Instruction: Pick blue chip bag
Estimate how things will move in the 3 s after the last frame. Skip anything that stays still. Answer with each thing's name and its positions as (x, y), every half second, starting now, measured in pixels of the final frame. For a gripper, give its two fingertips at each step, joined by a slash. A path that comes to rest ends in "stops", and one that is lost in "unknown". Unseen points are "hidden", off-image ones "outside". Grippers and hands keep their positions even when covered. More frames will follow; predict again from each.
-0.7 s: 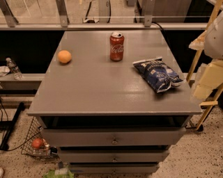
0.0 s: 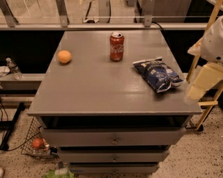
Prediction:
blue chip bag: (158, 74) (158, 74) (158, 74) (159, 74) (161, 73) (164, 68) (171, 57)
robot gripper: (188, 102)/(189, 86) (171, 99)/(173, 84) (159, 98)/(163, 82) (157, 94)/(162, 80) (161, 86)/(164, 76) (169, 74)/(170, 69) (176, 60)/(177, 55)

